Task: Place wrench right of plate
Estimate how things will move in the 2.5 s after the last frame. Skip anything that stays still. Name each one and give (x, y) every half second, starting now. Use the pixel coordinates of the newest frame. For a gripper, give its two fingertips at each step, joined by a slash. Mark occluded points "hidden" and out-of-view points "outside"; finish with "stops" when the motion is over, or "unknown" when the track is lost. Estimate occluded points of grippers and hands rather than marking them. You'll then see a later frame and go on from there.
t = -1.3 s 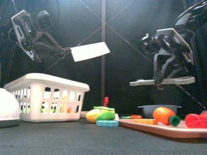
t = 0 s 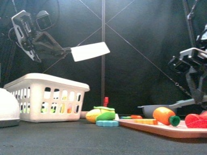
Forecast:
gray toy wrench: (195, 102) (201, 104) (203, 109) (203, 114) hidden hidden
right gripper: (198, 104)/(202, 103) (204, 108)/(206, 107) (206, 114)/(206, 112) (206, 117)/(206, 116) (205, 117)/(206, 116) (203, 115)/(206, 114)

